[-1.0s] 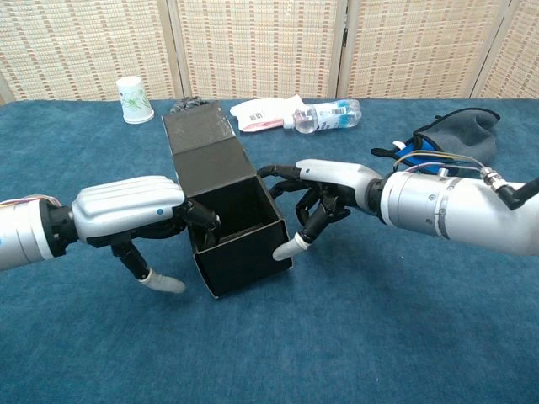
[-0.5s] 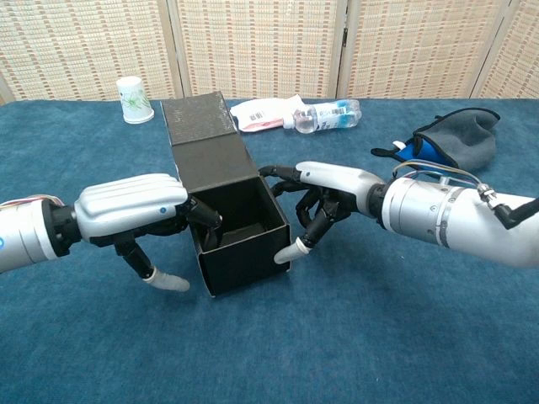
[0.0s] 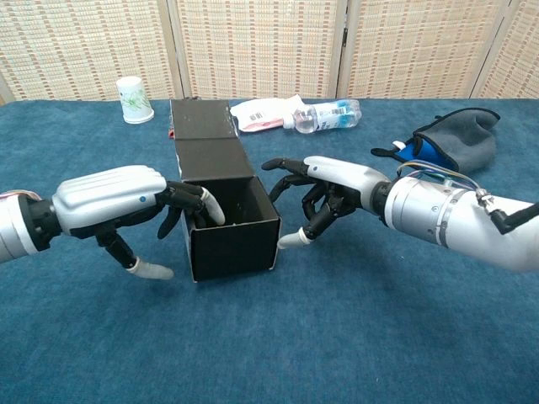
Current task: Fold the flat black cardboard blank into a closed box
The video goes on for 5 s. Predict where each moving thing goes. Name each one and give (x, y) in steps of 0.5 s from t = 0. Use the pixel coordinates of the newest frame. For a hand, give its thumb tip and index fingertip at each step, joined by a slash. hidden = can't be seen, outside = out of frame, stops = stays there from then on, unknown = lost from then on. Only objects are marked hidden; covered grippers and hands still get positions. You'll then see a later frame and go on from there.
black cardboard box: (223, 202) (221, 202) (221, 204) (221, 204) (221, 204) (221, 204) (226, 200) (229, 198) (228, 191) (228, 186) (233, 183)
left robot hand: (173, 274)/(203, 229) (118, 253)/(164, 194) (89, 240)/(130, 141) (113, 247)/(146, 162) (152, 252)/(184, 173) (167, 260)/(190, 182) (184, 264)/(197, 189) (191, 263)/(202, 191) (188, 260)/(199, 186) (184, 260)/(198, 179) (190, 267)/(202, 185)
right robot hand: (279, 244)/(262, 167) (277, 251)/(264, 167) (302, 216)/(287, 134) (357, 126)/(342, 39) (380, 125)/(365, 35) (387, 133)/(373, 45) (397, 138)/(384, 52) (397, 141)/(389, 59) (378, 136)/(378, 76) (308, 109)/(314, 99) (243, 100)/(247, 95)

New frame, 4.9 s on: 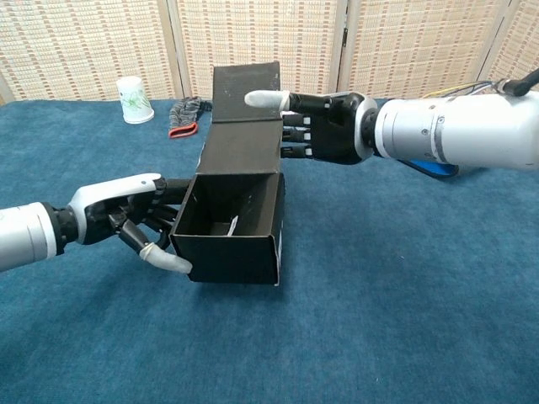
black cardboard box: (235, 188) (224, 167) (215, 206) (216, 221) (221, 223) (222, 228) (223, 227) (222, 227) (220, 227) (216, 224) (214, 222)
left robot hand: (190, 268)/(203, 185) (189, 260)/(200, 184) (189, 259)/(199, 184) (194, 262)/(202, 185) (191, 259)/(201, 185) (190, 258)/(199, 188) (189, 254)/(198, 185) (185, 260)/(194, 185) (158, 267)/(185, 191) (116, 284)/(160, 202) (101, 275)/(147, 191)
right robot hand: (245, 98)/(251, 99) (237, 104)/(233, 80) (244, 158)/(220, 97) (242, 191)/(212, 110) (254, 227)/(211, 151) (255, 240)/(211, 167) (258, 242)/(215, 178) (260, 244)/(217, 184) (258, 243)/(214, 185) (252, 240)/(210, 187) (254, 223)/(208, 154)

